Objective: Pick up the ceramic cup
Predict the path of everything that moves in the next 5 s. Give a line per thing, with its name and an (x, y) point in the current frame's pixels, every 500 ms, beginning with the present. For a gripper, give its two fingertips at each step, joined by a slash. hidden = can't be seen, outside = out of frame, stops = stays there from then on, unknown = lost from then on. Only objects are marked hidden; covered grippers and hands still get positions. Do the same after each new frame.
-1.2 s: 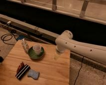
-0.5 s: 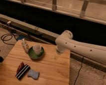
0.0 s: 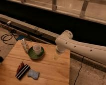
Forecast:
robot's right gripper: (55, 59)/(61, 49) (55, 59)/(61, 49) (55, 57)/(61, 48) (49, 50)/(55, 40) (47, 49)/(53, 40) (46, 49)/(51, 39) (40, 47)/(44, 38) (38, 48)/(41, 39) (36, 50)/(40, 42) (38, 49)/(39, 45) (38, 47)/(38, 47)

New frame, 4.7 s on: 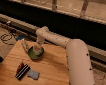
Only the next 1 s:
translucent white cup: (37, 50) (38, 49) (40, 45)
robot's right gripper: (38, 48)/(38, 46) (38, 47)/(39, 46) (40, 42)/(40, 42)

